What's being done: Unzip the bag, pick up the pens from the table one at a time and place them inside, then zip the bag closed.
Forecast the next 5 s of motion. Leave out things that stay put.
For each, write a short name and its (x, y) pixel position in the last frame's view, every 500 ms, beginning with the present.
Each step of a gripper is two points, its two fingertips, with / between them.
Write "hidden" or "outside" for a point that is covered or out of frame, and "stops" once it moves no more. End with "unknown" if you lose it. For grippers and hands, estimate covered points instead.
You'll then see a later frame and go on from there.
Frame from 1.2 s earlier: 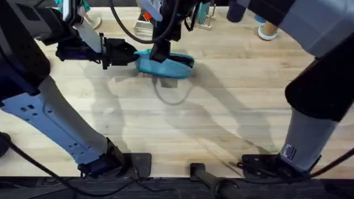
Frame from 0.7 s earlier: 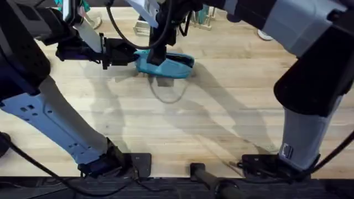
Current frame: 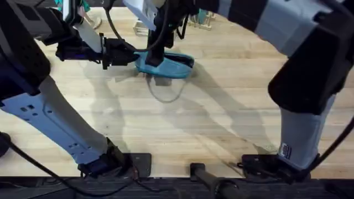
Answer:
robot's right gripper: (147, 60)/(150, 39) (147, 58)/(149, 45) (148, 51)/(148, 51) (149, 51)/(149, 51) (158, 60)/(158, 60) (168, 62)/(168, 62) (177, 63)/(177, 63) (184, 64)/(184, 64) (195, 59)/(195, 59) (203, 62)/(203, 62) (213, 68)/(213, 68)

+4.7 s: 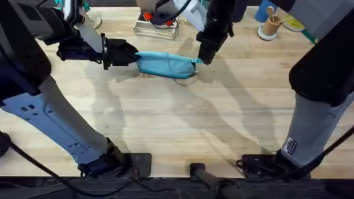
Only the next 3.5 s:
robot's left gripper: (140, 54)/(140, 54) (140, 54)/(140, 54) (140, 54)/(140, 54) (140, 54)/(140, 54) (137, 45)/(141, 63) (136, 44)/(140, 64) (128, 37)/(134, 59) (105, 35)/(124, 49)
robot's right gripper: (208, 62)/(208, 62) (214, 68)/(214, 68) (215, 73)/(215, 73) (206, 73)/(221, 58) (194, 51)/(212, 29) (195, 52)/(214, 29) (192, 55)/(211, 32) (200, 45)/(222, 18)

